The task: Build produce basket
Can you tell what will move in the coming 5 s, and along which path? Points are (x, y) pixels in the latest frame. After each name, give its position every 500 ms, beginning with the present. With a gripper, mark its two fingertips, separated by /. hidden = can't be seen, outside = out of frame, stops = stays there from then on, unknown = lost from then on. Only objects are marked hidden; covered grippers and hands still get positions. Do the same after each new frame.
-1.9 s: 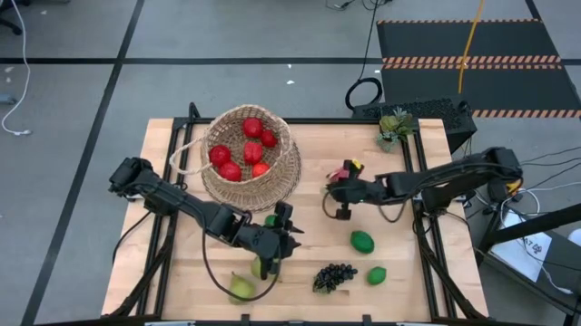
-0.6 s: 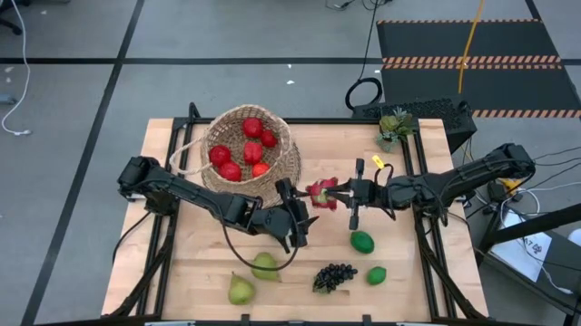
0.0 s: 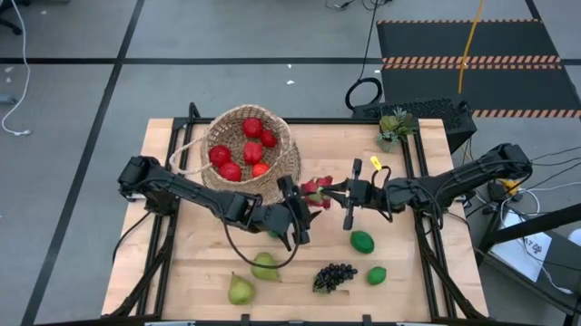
pink dragon fruit: (317, 193) (316, 198) (314, 202) (306, 209) (284, 208) (265, 199) (252, 189) (253, 192) (256, 196) (258, 199) (257, 205)
robot's left gripper: (315, 193)/(320, 210) (317, 198)/(318, 203) (318, 203)/(318, 204) (308, 206)/(308, 207) (280, 204)/(280, 205) (247, 186)/(247, 187) (239, 182)/(239, 182) (243, 198)/(243, 198) (250, 206)/(250, 207) (249, 214)/(249, 214) (248, 216)/(248, 217)
robot's right gripper: (319, 188)/(319, 188) (319, 190)/(319, 189) (320, 196)/(321, 195) (331, 207)/(334, 191) (336, 214)/(337, 197) stops

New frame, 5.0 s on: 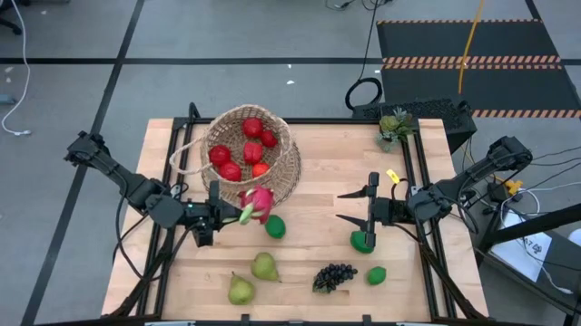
pink dragon fruit: (257, 205) (258, 205) (259, 204) (259, 198) (258, 194) (256, 187) (245, 164) (234, 141) (231, 137) (233, 141) (236, 144)
robot's left gripper: (248, 216)/(248, 217) (248, 216)/(248, 217) (249, 210)/(249, 212) (248, 190)/(248, 193) (249, 186)/(249, 188) (249, 185)/(249, 186) (246, 150)/(246, 152) (234, 133)/(235, 133) (232, 126)/(234, 128) (236, 126)/(238, 128) (235, 125)/(240, 130)

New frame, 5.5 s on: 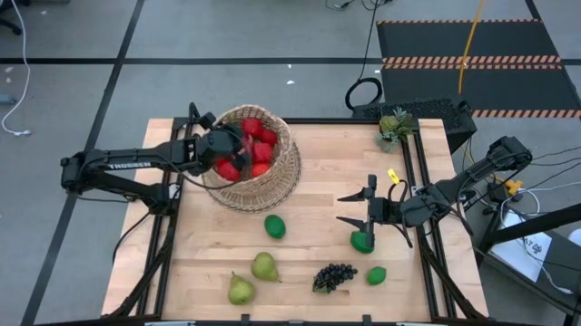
robot's left gripper: (238, 123)/(244, 130) (242, 126)/(249, 134) (250, 141)/(255, 150) (255, 178)/(257, 189) (262, 223)/(260, 234) (263, 250)/(260, 260) stops
robot's right gripper: (336, 216)/(337, 200) (336, 216)/(337, 200) (336, 216)/(337, 200) (332, 218)/(333, 202) (312, 243)/(313, 229) (286, 274)/(288, 260) (282, 290)/(285, 276) (279, 289)/(282, 275) (277, 287)/(280, 274) (279, 277)/(281, 271) (280, 274)/(280, 274)

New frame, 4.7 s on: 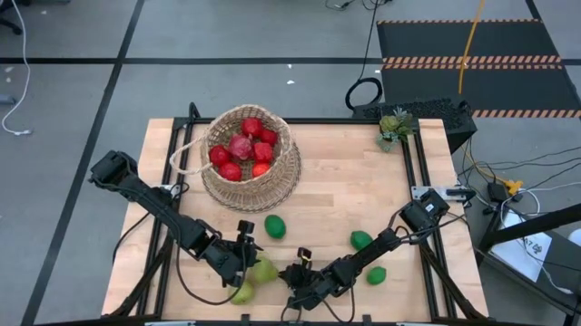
green pear: (262, 270) (262, 270) (276, 252) (292, 231) (309, 224) (325, 213) (328, 224) (329, 241) (328, 246) (328, 247) (328, 233)
robot's left gripper: (262, 250)/(260, 260) (262, 249)/(260, 259) (253, 231)/(252, 242) (249, 217)/(248, 229) stops
robot's right gripper: (280, 274)/(280, 273) (281, 271)/(281, 271) (295, 252)/(295, 252) (312, 228)/(312, 228) (323, 230)/(323, 229) (337, 218)/(337, 218) (338, 227)/(338, 227) stops

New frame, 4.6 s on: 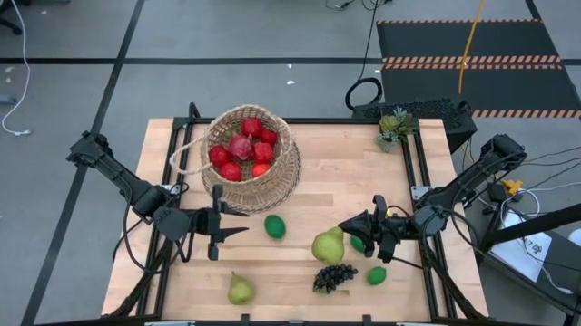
green pear: (329, 246) (327, 230) (326, 213) (325, 199) (324, 189) (320, 192) (313, 201) (302, 207) (297, 211) stops
robot's left gripper: (250, 216)/(249, 228) (251, 215)/(250, 227) (253, 211)/(253, 223) (253, 211)/(253, 223) (254, 209)/(254, 221) (264, 207)/(265, 224) (291, 208)/(291, 233) (307, 205)/(307, 233) (308, 204)/(309, 231) (309, 209)/(309, 225) (309, 209)/(309, 226)
robot's right gripper: (338, 227)/(339, 227) (338, 227)/(339, 227) (337, 222)/(337, 221) (332, 206)/(332, 205) (331, 201)/(331, 200) (328, 202)/(328, 201) (315, 212)/(315, 211) (304, 214)/(304, 213) stops

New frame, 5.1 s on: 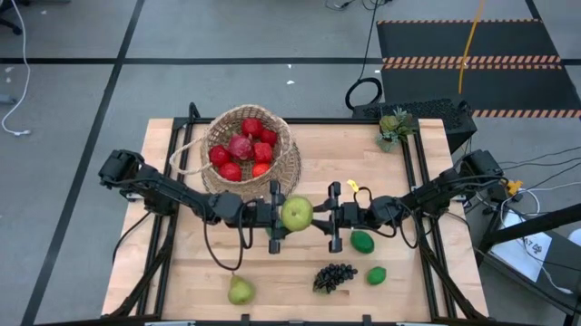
green pear: (297, 213) (295, 213) (274, 191) (245, 145) (245, 141) (253, 148) (267, 154) (273, 156) stops
robot's left gripper: (309, 209)/(309, 226) (307, 209)/(307, 226) (285, 185)/(287, 201) (248, 141)/(255, 155) (240, 140)/(248, 151) (239, 145)/(247, 156) (238, 142)/(249, 157) (237, 136)/(247, 148) (247, 175)/(250, 188) (241, 239)/(238, 254) (221, 254)/(216, 265)
robot's right gripper: (303, 218)/(303, 210) (307, 226)/(307, 204) (325, 231)/(323, 206) stops

